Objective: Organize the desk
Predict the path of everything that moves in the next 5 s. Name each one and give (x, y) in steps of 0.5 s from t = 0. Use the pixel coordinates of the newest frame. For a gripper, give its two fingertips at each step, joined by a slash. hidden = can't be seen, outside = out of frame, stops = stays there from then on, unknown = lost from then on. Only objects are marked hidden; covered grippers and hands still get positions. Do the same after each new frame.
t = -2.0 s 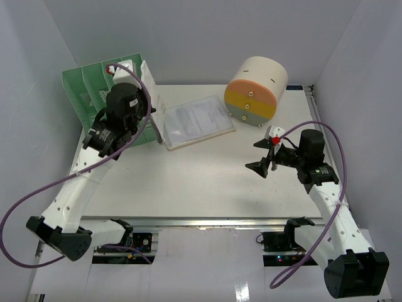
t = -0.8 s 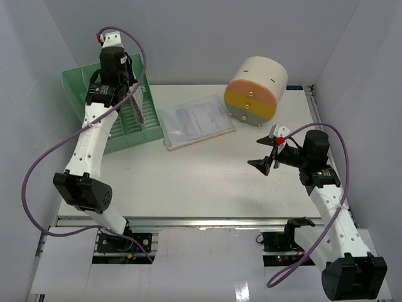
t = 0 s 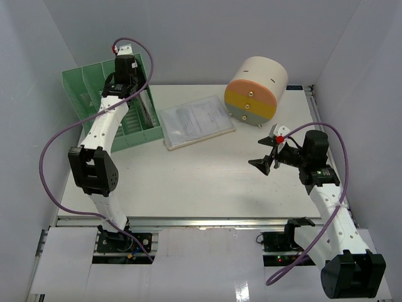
translucent document pouch: (197, 122) (197, 122) (197, 122) (197, 122) (197, 122) (197, 124) (201, 132) (204, 142) (206, 151) (208, 154) (167, 101)
robot's left gripper: (133, 84)/(142, 82) (136, 95)/(156, 94) (140, 137)/(159, 140) (132, 143)/(152, 146) (131, 142)/(151, 145) (145, 147)/(161, 151) (155, 167)/(163, 161) (168, 169)/(173, 156) (177, 155)/(181, 144) (185, 147)/(185, 147) (171, 99)/(171, 99)
robot's right gripper: (248, 160)/(257, 141) (247, 166)/(254, 146) (226, 187)/(219, 167) (193, 153)/(190, 137) (190, 146)/(190, 139) (193, 145)/(193, 145) (196, 148)/(196, 148) (196, 153)/(196, 153) (196, 158)/(196, 158) (202, 172)/(202, 153) (236, 165)/(244, 145)

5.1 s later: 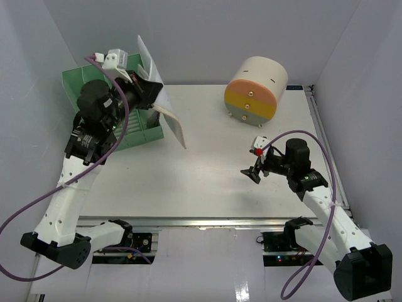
translucent document pouch: (161, 93) (138, 56) (132, 58) (120, 73) (116, 75) (112, 82) (110, 88) (115, 87) (117, 82) (118, 81) (122, 82)
robot's left gripper: (161, 84)/(161, 84) (130, 48)/(130, 48) (117, 60)/(117, 60) (93, 69)/(93, 69) (86, 71)/(86, 71) (84, 77)/(84, 77) (87, 82)/(87, 82) (104, 82)/(104, 82) (111, 72)/(111, 72) (117, 68)/(117, 68) (118, 67)/(118, 67)

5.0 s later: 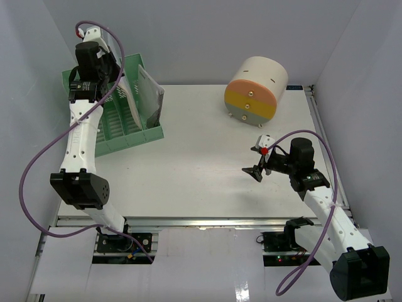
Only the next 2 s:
translucent document pouch: (122, 82) (124, 87) (121, 90) (118, 93) (115, 96)
robot's left gripper: (118, 67)/(118, 67) (119, 81)/(122, 80) (105, 75)/(128, 70) (140, 114)/(156, 122) (161, 151)/(171, 159)
robot's right gripper: (242, 168)/(250, 149) (242, 168)/(251, 149) (247, 165)/(257, 147) (265, 154)/(281, 143) (277, 146)/(297, 143)

